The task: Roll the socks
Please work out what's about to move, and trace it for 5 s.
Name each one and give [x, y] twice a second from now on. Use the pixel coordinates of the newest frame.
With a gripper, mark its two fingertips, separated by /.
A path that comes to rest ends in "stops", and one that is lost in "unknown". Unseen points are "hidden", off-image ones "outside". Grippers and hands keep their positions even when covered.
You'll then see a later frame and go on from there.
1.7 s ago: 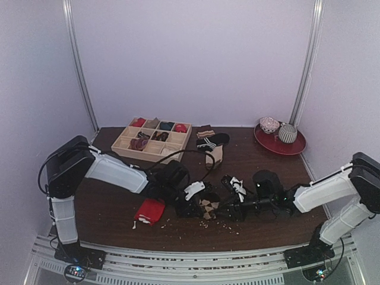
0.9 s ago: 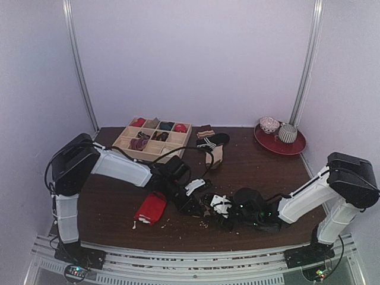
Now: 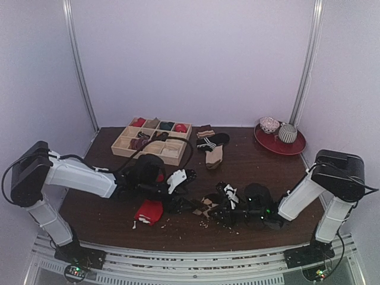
brown argyle sock: [207, 205] [207, 205] [208, 205] [209, 205] [205, 208] [205, 209] [206, 209] [206, 209] [211, 208] [217, 212] [217, 212]
left gripper: [190, 211]/[195, 204] [194, 218]/[197, 210] [197, 216]/[201, 208] [201, 213]/[206, 207] [199, 221]/[203, 210] [199, 220]/[203, 211] [199, 217]/[204, 211] [199, 217]/[203, 213] [204, 217]/[207, 213] [211, 214]/[214, 210] [211, 212]/[214, 209]
right gripper: [209, 214]/[211, 210] [209, 214]/[211, 209] [209, 214]/[211, 209] [209, 214]/[211, 209] [208, 216]/[210, 211] [207, 217]/[209, 212] [207, 217]/[209, 212] [208, 217]/[210, 212] [214, 218]/[216, 212] [229, 218]/[227, 207] [226, 224]/[225, 212]

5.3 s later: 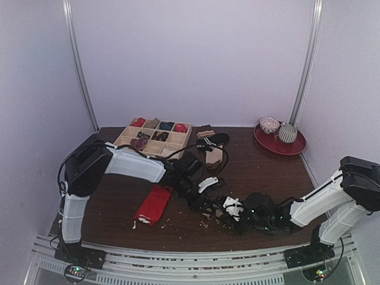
brown argyle sock: [216, 212] [212, 213] [208, 213] [208, 213] [207, 213] [208, 212] [208, 212] [208, 212] [207, 212] [204, 210] [200, 208]
left gripper: [210, 212]/[214, 208] [207, 217]/[210, 208] [204, 223]/[207, 207] [205, 220]/[207, 210] [205, 217]/[207, 213] [205, 214]/[207, 211] [204, 214]/[207, 210] [204, 214]/[207, 210] [203, 214]/[206, 210] [198, 214]/[201, 209] [190, 216]/[192, 208]
right gripper: [221, 223]/[220, 212] [217, 221]/[218, 213] [213, 220]/[216, 214] [212, 219]/[215, 214] [212, 218]/[215, 213] [221, 222]/[217, 208] [214, 223]/[212, 211] [220, 222]/[217, 210] [217, 221]/[214, 209] [214, 220]/[212, 209] [211, 218]/[210, 208]

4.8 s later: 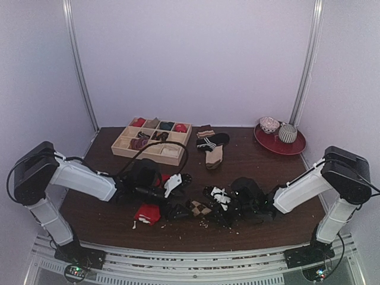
brown argyle sock: [200, 208] [200, 209] [200, 209] [201, 210] [203, 212] [202, 212] [204, 212] [205, 213] [203, 207] [188, 171] [175, 141]
left gripper: [188, 216]/[191, 208] [193, 217]/[195, 207] [193, 216]/[196, 208] [194, 216]/[197, 210] [195, 217]/[198, 212] [195, 217]/[198, 213] [196, 217]/[198, 213] [196, 216]/[199, 212] [186, 208]/[194, 203] [158, 180]/[167, 170] [139, 158]/[143, 145]
right gripper: [211, 218]/[210, 208] [210, 218]/[210, 208] [207, 218]/[209, 209] [207, 217]/[209, 209] [213, 214]/[207, 208] [209, 219]/[203, 212] [210, 217]/[202, 213] [209, 217]/[202, 213] [208, 210]/[201, 207] [194, 176]/[188, 173] [179, 147]/[176, 142]

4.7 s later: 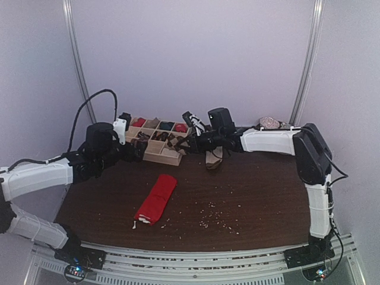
brown argyle sock: [176, 142] [174, 140] [172, 142] [170, 153] [173, 164] [178, 158] [182, 154] [183, 153] [183, 156] stops
long red sock: [156, 199] [156, 199] [156, 199] [156, 199] [154, 207] stops
wooden compartment tray: [152, 140] [152, 140] [152, 140] [154, 146] [156, 156] [156, 157] [156, 157] [156, 157] [156, 157] stops
left gripper: [141, 159]/[145, 145] [138, 158]/[142, 145] [136, 160]/[140, 147] [137, 162]/[141, 149] [137, 163]/[141, 150] [137, 164]/[141, 151] [139, 166]/[143, 153] [140, 167]/[145, 154] stops
right gripper: [181, 148]/[177, 144] [177, 145]/[174, 140] [174, 148]/[172, 143] [172, 159]/[170, 153] [175, 170]/[172, 165] [181, 164]/[178, 158] [184, 160]/[182, 154] stops

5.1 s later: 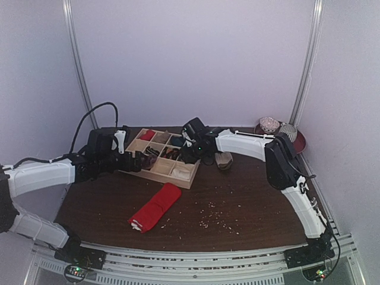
left gripper: [141, 169]/[146, 156] [142, 169]/[146, 156] [142, 170]/[147, 157] [143, 170]/[147, 157] [144, 171]/[148, 159] [144, 171]/[149, 159] [144, 171]/[148, 158] [143, 169]/[147, 157] [141, 171]/[146, 159] [139, 185]/[146, 174] [140, 212]/[148, 201]
right gripper: [187, 162]/[184, 157] [188, 161]/[185, 157] [190, 157]/[185, 152] [191, 157]/[185, 152] [191, 159]/[185, 154] [191, 160]/[185, 155] [191, 160]/[185, 155] [192, 157]/[186, 152] [198, 149]/[192, 143] [203, 187]/[195, 181] [196, 195]/[188, 190]

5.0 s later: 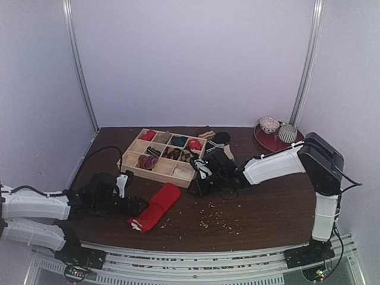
long red sock: [155, 207] [156, 207] [162, 208] [180, 206] [179, 206] [179, 206] [178, 205] [180, 206] [183, 211] [183, 212] [180, 212]
left gripper: [140, 215]/[148, 204] [142, 218]/[151, 207] [152, 221]/[162, 211] [171, 229]/[182, 220] [159, 227]/[168, 217] [144, 226]/[156, 214] [148, 238]/[162, 227] [158, 246]/[173, 236] [166, 245]/[184, 234] [166, 248]/[183, 237] [163, 248]/[183, 235]
right gripper: [195, 196]/[188, 191] [189, 189]/[183, 183] [200, 192]/[192, 186] [214, 204]/[202, 196] [207, 230]/[193, 225] [197, 237]/[188, 232] [193, 231]/[186, 227] [189, 228]/[184, 226] [189, 233]/[184, 230] stops

